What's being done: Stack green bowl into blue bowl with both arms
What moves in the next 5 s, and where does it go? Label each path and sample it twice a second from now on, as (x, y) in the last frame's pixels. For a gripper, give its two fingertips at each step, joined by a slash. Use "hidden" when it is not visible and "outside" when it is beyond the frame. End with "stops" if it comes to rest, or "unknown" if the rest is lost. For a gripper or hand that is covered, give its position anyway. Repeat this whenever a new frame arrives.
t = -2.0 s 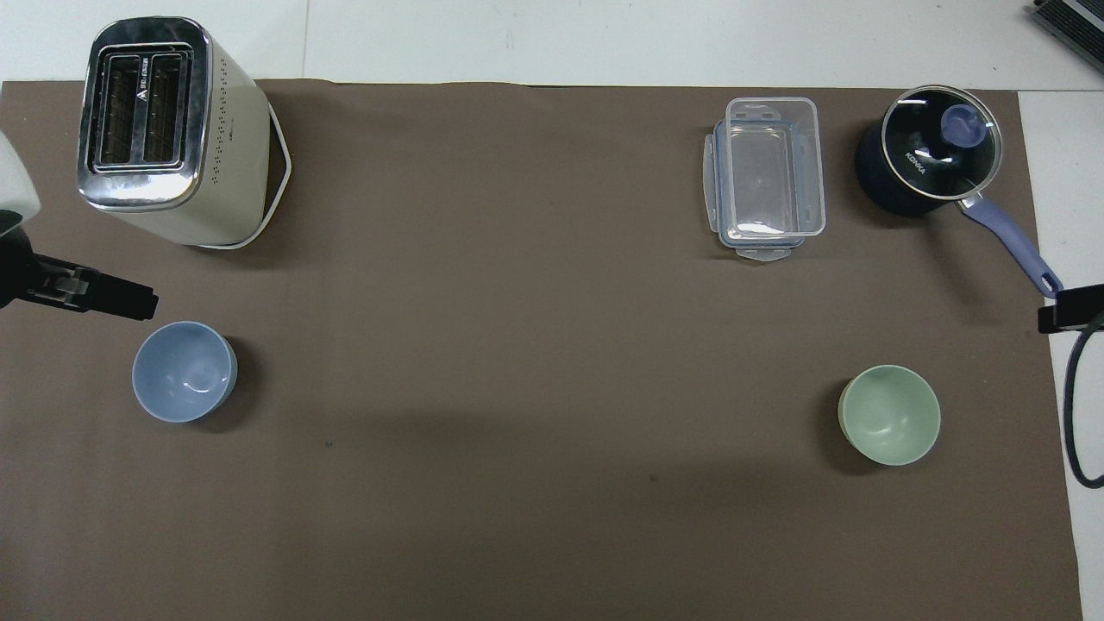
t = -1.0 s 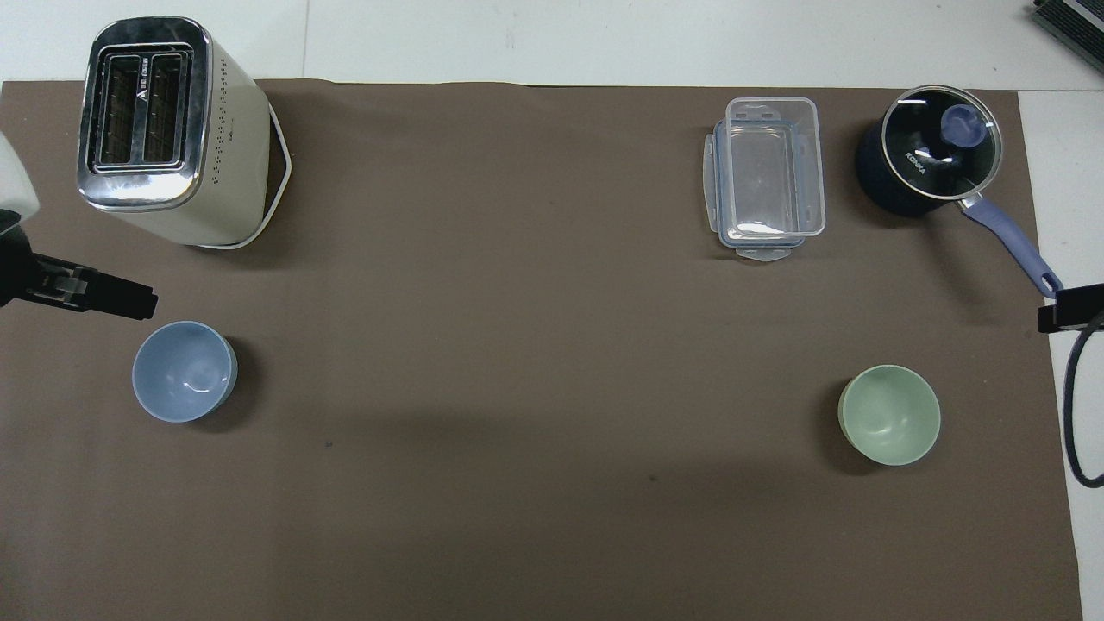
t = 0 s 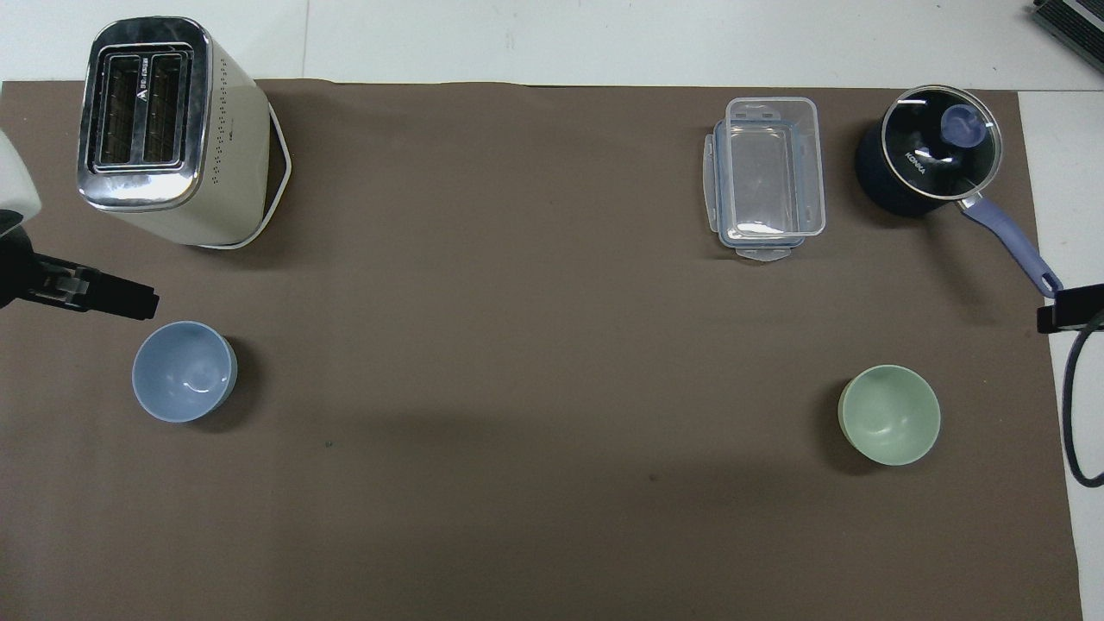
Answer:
left gripper: (157, 298)/(154, 312) (157, 298)/(154, 312) (157, 298)/(154, 312) (157, 298)/(154, 312) (157, 298)/(154, 312) (149, 298)/(146, 312) (115, 303)/(115, 315) (80, 319)/(82, 328) (102, 340)/(105, 346) (138, 363)/(145, 366) (164, 366)/(154, 371)

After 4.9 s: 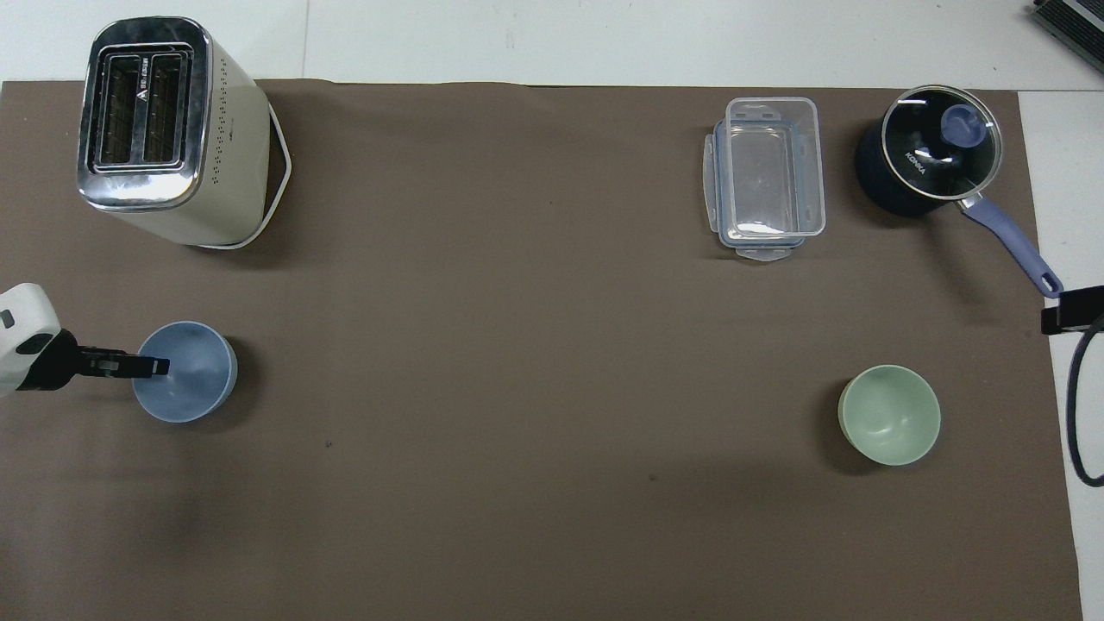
blue bowl: (185, 371) (185, 372) (257, 359) (353, 348) (472, 358) (520, 361) stops
green bowl: (890, 414) (890, 414) (890, 414) (890, 414) (890, 414) (890, 414) (890, 414) (890, 414) (890, 414) (886, 394) (868, 348)
left gripper: (166, 366)/(155, 371) (160, 366)/(151, 371) (229, 351)/(219, 355) (322, 338)/(311, 342) (448, 353)/(437, 358) (501, 359)/(487, 365) (509, 349)/(494, 356) (439, 318)/(431, 325) (291, 275)/(287, 285) (187, 269)/(185, 281) (129, 270)/(127, 283)
right gripper: (1044, 321)/(1059, 309) (1042, 322)/(1058, 310) (1042, 323)/(1057, 310) (1042, 323)/(1057, 310) (1041, 325)/(1056, 313) (1007, 326)/(1020, 318) (935, 329)/(943, 322) (888, 361)/(898, 355) (886, 387)/(905, 388) (904, 380)/(919, 381) (904, 340)/(915, 342)

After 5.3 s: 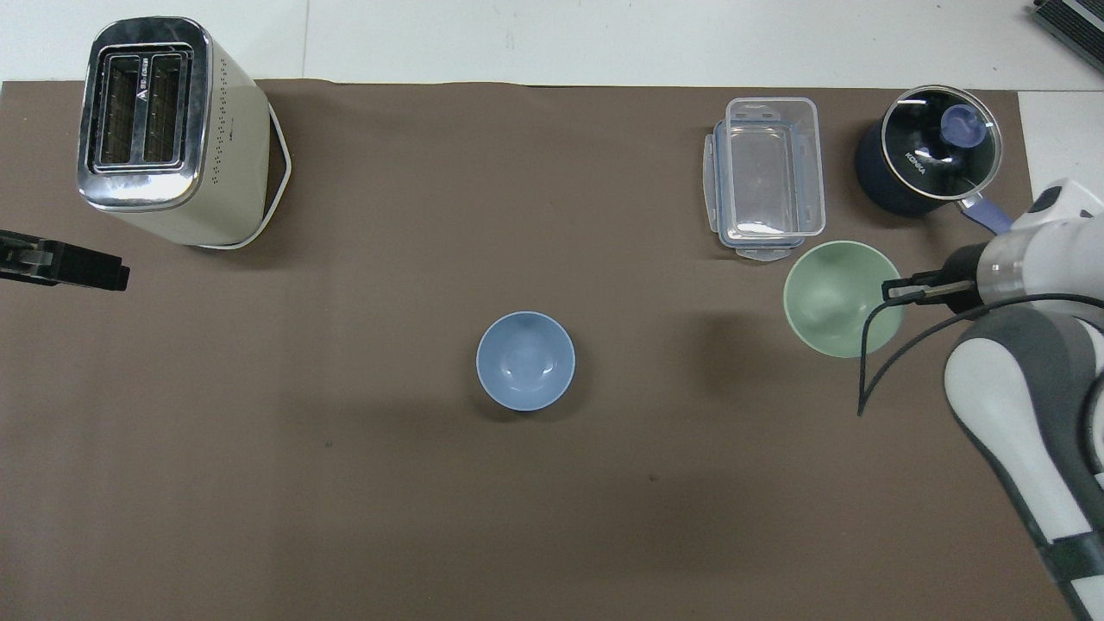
green bowl: (844, 298) (721, 300) (613, 318) (549, 334) (518, 348) (516, 356) (518, 358) stops
right gripper: (883, 291)/(894, 293) (753, 293)/(763, 295) (633, 314)/(644, 317) (562, 333)/(573, 336) (527, 348)/(539, 352) (525, 357)/(537, 359) (527, 359)/(539, 362) (529, 359)/(542, 361) (531, 339)/(546, 341) (612, 284)/(623, 281) (785, 264)/(794, 255)

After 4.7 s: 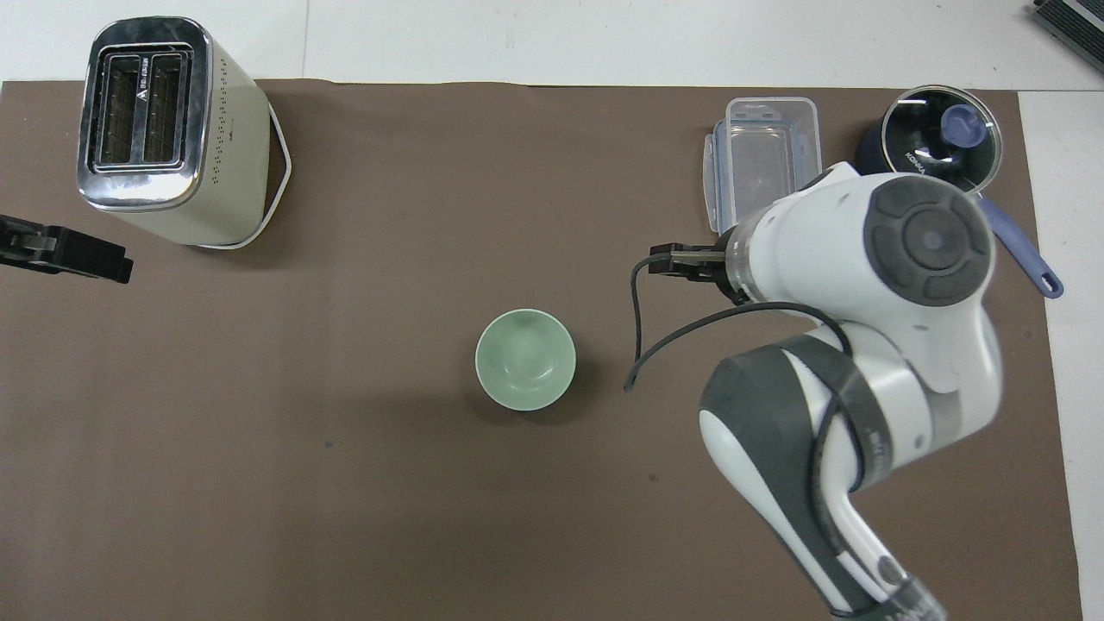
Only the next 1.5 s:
right gripper: (650, 262)/(659, 257) (850, 265)/(860, 255) (978, 284)/(991, 271) (1006, 302)/(1022, 289)

